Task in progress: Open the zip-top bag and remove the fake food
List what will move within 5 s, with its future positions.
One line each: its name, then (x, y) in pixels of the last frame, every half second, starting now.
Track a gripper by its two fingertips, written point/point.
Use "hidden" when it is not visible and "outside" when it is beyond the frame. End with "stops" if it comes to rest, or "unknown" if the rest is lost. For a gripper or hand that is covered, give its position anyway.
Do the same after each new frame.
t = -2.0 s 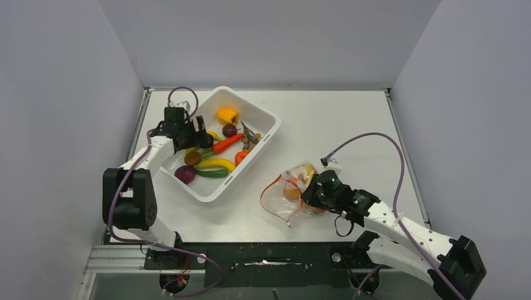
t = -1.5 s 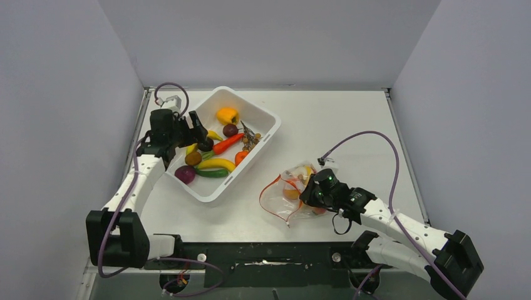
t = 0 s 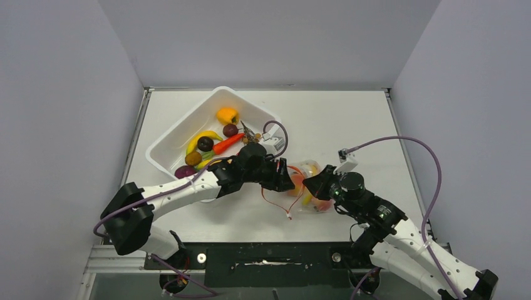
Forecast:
orange fake peach: (295, 186) (296, 186) (296, 186) (296, 187) (296, 188) (296, 188) (296, 189) (296, 191) (295, 195) stops
robot's left gripper: (286, 184)/(293, 186) (282, 184)/(297, 185) (281, 181)/(297, 181) (280, 188)/(294, 185) (279, 188)/(292, 182) (282, 184)/(297, 178) (287, 186)/(298, 183) (281, 192)/(292, 191) (275, 195)/(292, 195) (280, 193)/(297, 193) (285, 194)/(299, 193)
robot's right gripper: (305, 180)/(305, 180) (304, 178)/(305, 178) (312, 177)/(317, 178) (320, 177)/(322, 178) (311, 183)/(313, 183) (310, 190)/(311, 190) stops

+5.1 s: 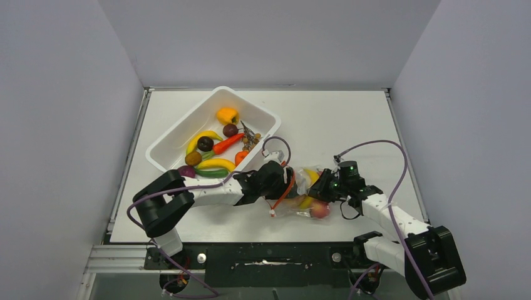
red fake chili pepper: (323, 186) hidden hidden hidden hidden hidden (328, 196) stops
robot's right gripper: (307, 193)/(308, 194) (304, 192)/(305, 193) (303, 191)/(304, 192) (304, 192)/(306, 193) (304, 192)/(307, 194) (303, 193)/(306, 195) (304, 189)/(309, 191) (300, 176)/(307, 178) (294, 180)/(300, 181) (291, 185)/(294, 186) (290, 185)/(294, 185)

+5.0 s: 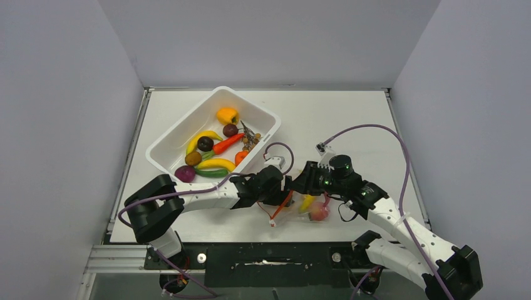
white bin of fake produce: (214, 144) (214, 144) (214, 144) (214, 144) (214, 144) (214, 144) (214, 144) (214, 144) (214, 144) (220, 150) (225, 154)
orange fake peach: (285, 201) (285, 200) (283, 199) (280, 197) (280, 195) (280, 192) (272, 181) (233, 158) (210, 160) (230, 174) (236, 155)
robot's left gripper: (275, 197)/(291, 200) (274, 198)/(290, 200) (272, 197)/(289, 200) (270, 196)/(286, 199) (272, 196)/(288, 201) (273, 193)/(288, 199) (262, 180)/(278, 184) (225, 151)/(241, 149) (195, 168)/(209, 159) (222, 176)/(236, 170) (232, 170)/(246, 164)
robot's right gripper: (290, 186)/(294, 186) (290, 186)/(295, 186) (292, 188)/(294, 187) (294, 191)/(296, 191) (300, 193)/(301, 193) stops

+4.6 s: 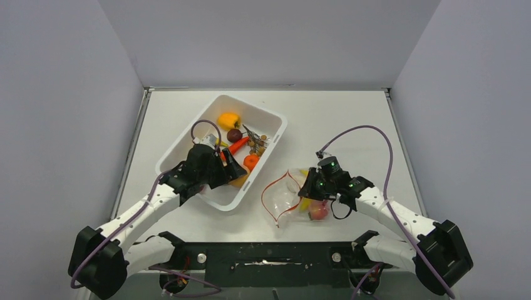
orange fake peach: (238, 177) (235, 147) (240, 141) (239, 154) (238, 155) (239, 156) (239, 157) hidden hidden hidden hidden
robot's left gripper: (231, 178)/(244, 172) (224, 147)/(238, 141) (231, 144)/(245, 139) (233, 153)/(249, 152) (228, 148)/(246, 147) (226, 147)/(247, 145) (248, 152)/(265, 152) (270, 175)/(283, 176) (264, 173)/(275, 173) (271, 179)/(281, 179) (256, 172)/(265, 172)
robot's right gripper: (301, 194)/(302, 194) (301, 193)/(302, 193) (302, 190)/(304, 191) (302, 191)/(303, 191) (304, 188)/(305, 189) (305, 189)/(307, 189) (305, 183)/(306, 184) (302, 176)/(309, 178) (286, 180)/(291, 180) (289, 177)/(296, 177) (284, 184)/(289, 184)

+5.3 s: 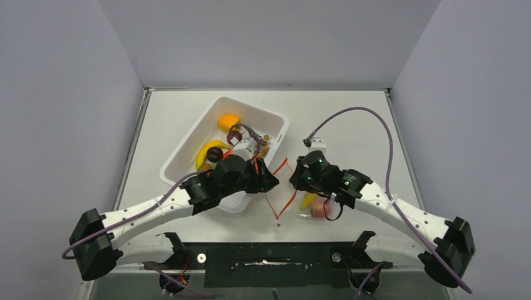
yellow fake banana: (310, 191) (313, 194) (315, 199) (315, 204) (306, 202) (310, 202) (312, 202) (308, 203) stops
red fake apple: (320, 209) (323, 210) (322, 216) (316, 223) (308, 220) (311, 221) (310, 221) stops
robot's left gripper: (268, 181)/(278, 181) (286, 185)/(302, 187) (288, 186)/(306, 187) (291, 186)/(304, 186) (278, 186)/(291, 185) (291, 191)/(303, 190) (296, 191)/(308, 189) (301, 193)/(314, 191) (299, 196)/(308, 195) (303, 194)/(308, 194) (300, 194)/(303, 194)
robot's right gripper: (292, 180)/(292, 180) (302, 177)/(302, 177) (302, 175)/(302, 175) (302, 176)/(302, 176) (295, 182)/(295, 182) (304, 179)/(312, 181) (328, 191)/(330, 192) (323, 199)/(325, 200) (322, 199)/(324, 200) (322, 197)/(324, 199) (321, 193)/(324, 195)

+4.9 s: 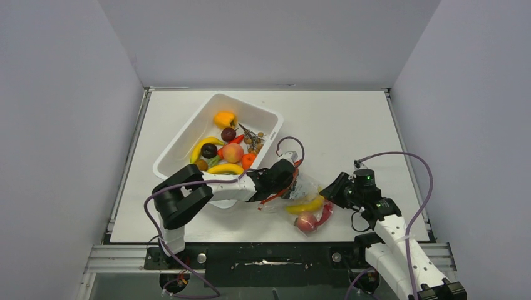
robot's left gripper: (301, 194)/(304, 194) (294, 196)/(297, 196) (286, 197)/(296, 198) (292, 197)/(293, 197) (292, 197)/(293, 197) (292, 197)/(293, 197) (291, 197)/(293, 197) (287, 198)/(295, 199) (292, 200)/(295, 201) (290, 193)/(292, 194) (288, 193)/(290, 194)
robot's right gripper: (322, 193)/(324, 195) (320, 192)/(326, 196) (320, 191)/(326, 194) (317, 182)/(324, 186) (298, 181)/(305, 183) (287, 179)/(296, 182) (288, 179)/(290, 180) (298, 187)/(298, 187) (307, 191)/(307, 191) (309, 194)/(309, 194) (309, 195)/(309, 195)

